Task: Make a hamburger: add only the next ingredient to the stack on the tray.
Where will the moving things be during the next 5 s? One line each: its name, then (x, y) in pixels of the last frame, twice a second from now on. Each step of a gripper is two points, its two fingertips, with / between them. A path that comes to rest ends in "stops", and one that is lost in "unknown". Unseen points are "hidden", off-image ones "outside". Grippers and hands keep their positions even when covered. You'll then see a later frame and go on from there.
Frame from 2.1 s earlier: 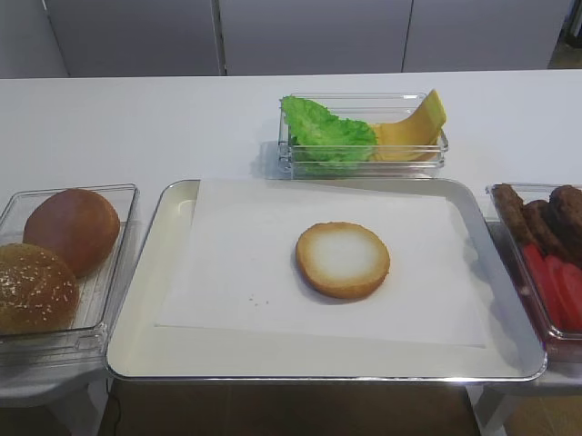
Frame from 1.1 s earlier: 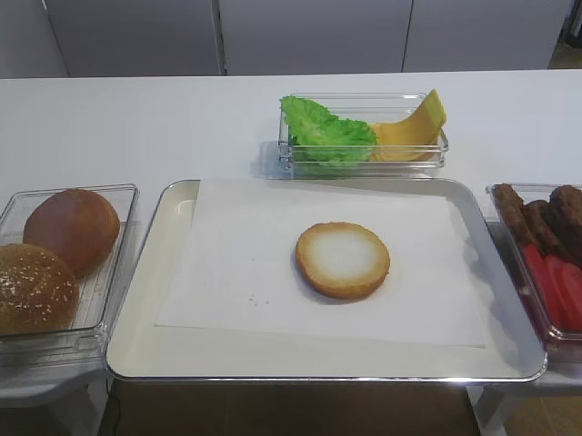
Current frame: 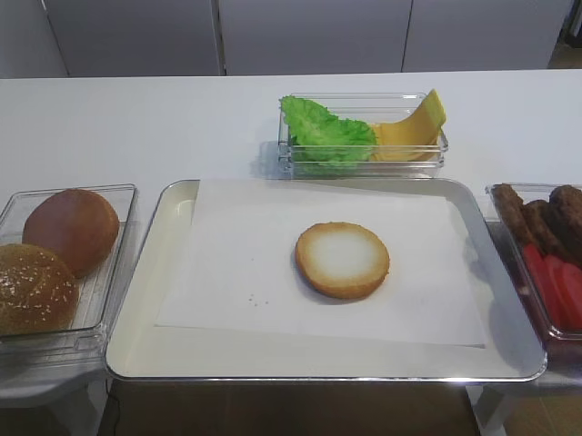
green lettuce leaf: (327, 130) (327, 130) (327, 130) (327, 130) (327, 130) (328, 130) (330, 131) (330, 128) (325, 119) (332, 99) (369, 109)
robot's right gripper: outside outside (412, 43)/(461, 43) (320, 65)/(363, 66) (274, 83)/(312, 84) (273, 114)/(307, 112) (284, 114)/(297, 113) (289, 112)/(291, 112) (293, 95)/(294, 95) (322, 54)/(324, 54) (370, 61)/(373, 61)

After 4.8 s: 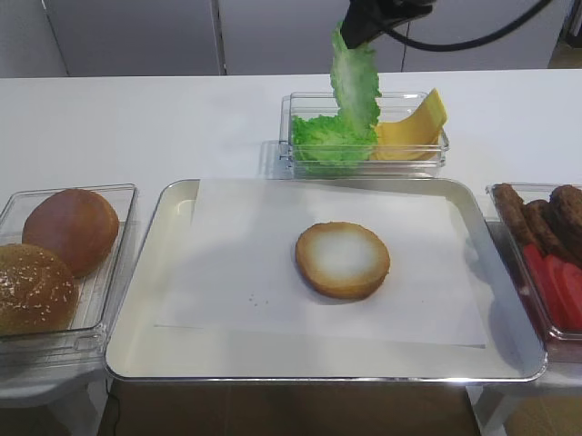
green lettuce leaf: (356, 80) (389, 153) (403, 201) (389, 212) (376, 221) (371, 223) (371, 221) (365, 228) (352, 253) stops
robot's right gripper: (348, 36)/(351, 36) (398, 118)/(400, 117) (404, 171)/(406, 170) (373, 179)/(376, 178) (366, 194)/(368, 194) (356, 189)/(358, 189) (355, 187)/(357, 186) (352, 188)/(355, 188) (347, 190)/(360, 187) (392, 181)/(423, 172) (534, 149)/(576, 142)

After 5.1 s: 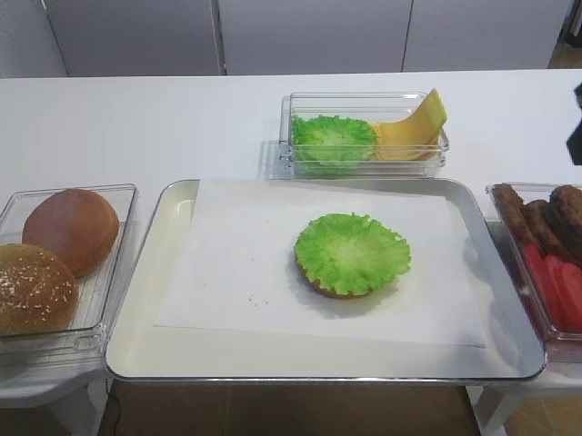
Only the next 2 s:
robot's right gripper: (577, 151)/outside outside outside stops

